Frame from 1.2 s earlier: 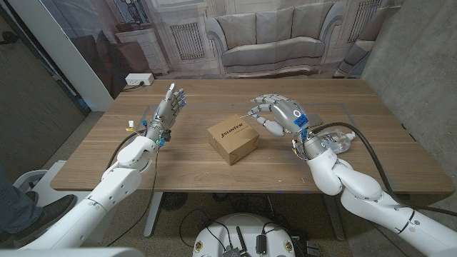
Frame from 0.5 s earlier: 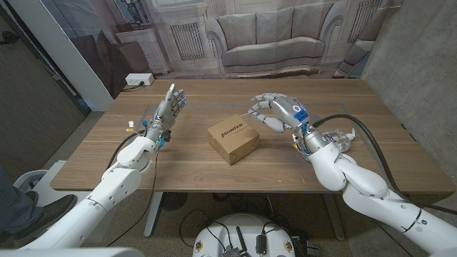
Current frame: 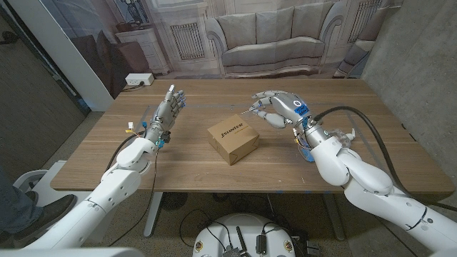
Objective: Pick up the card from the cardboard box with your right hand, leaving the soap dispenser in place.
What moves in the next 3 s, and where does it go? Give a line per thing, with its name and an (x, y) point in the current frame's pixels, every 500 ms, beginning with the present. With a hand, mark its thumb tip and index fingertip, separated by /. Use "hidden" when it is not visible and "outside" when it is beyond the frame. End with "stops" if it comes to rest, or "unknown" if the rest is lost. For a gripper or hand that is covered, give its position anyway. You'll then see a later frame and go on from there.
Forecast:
right robot hand: (253, 111)/(250, 109) (254, 108)/(251, 107) (255, 106)/(252, 104) (255, 103)/(252, 100) stops

